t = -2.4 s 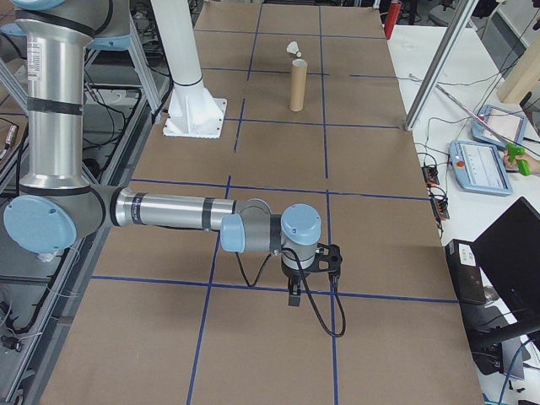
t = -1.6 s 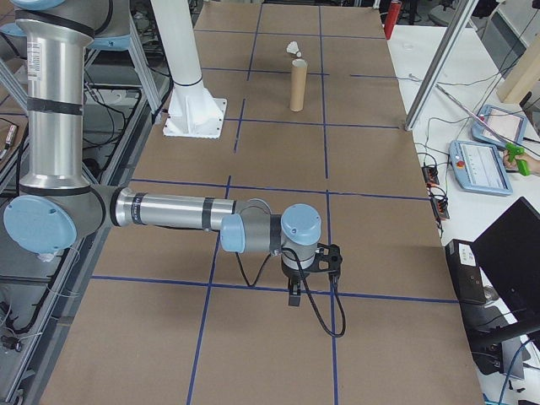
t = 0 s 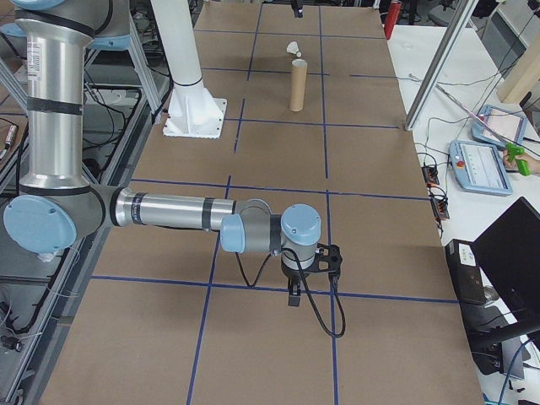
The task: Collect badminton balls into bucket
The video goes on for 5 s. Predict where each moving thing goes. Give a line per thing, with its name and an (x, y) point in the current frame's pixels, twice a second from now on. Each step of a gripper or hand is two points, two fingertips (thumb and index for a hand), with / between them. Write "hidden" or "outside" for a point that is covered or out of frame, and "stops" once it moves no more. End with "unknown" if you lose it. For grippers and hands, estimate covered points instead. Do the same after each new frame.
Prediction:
white shuttlecock: (294, 49) (294, 49) (294, 49) (294, 49) (294, 49) (293, 48) (293, 44) (292, 40) (295, 32) (301, 18) (302, 14)
right gripper (far arm): (296, 17)/(302, 17) (291, 26)/(298, 25) (288, 34)/(296, 33) (290, 39)/(296, 38) (292, 44)/(297, 42) (293, 47)/(298, 46) (293, 43)/(297, 42) (292, 39)/(296, 38) (294, 30)/(298, 29) (300, 17)/(303, 15) (301, 14)/(303, 11)

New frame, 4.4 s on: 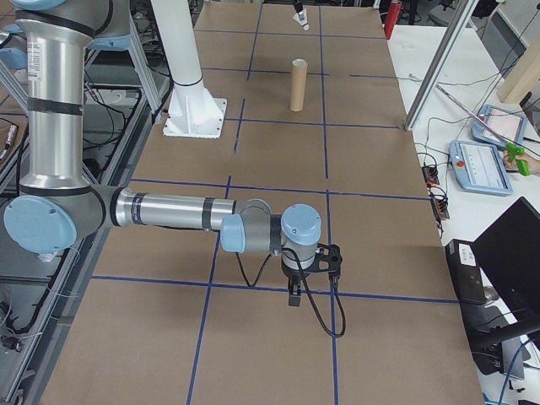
white shuttlecock: (301, 19) (302, 14) (300, 22) (297, 32) (297, 42) (298, 51) (298, 60) stops
right gripper (far arm): (300, 18)/(303, 16) (301, 13)/(304, 11) (298, 22)/(301, 19) (295, 34)/(297, 30) (294, 43)/(295, 39) (294, 50)/(296, 47) (294, 58)/(296, 55) (300, 55)/(300, 51) (308, 47)/(306, 44) (322, 33)/(320, 29) (323, 22)/(322, 19)
human hand: (516, 157)/(506, 154) (516, 157)/(506, 154) (516, 157)/(506, 154) (516, 157)/(506, 154) (516, 157)/(506, 154) (516, 157)/(506, 154) (516, 157)/(506, 154) (524, 173)/(520, 169) (533, 192)/(536, 187) outside outside

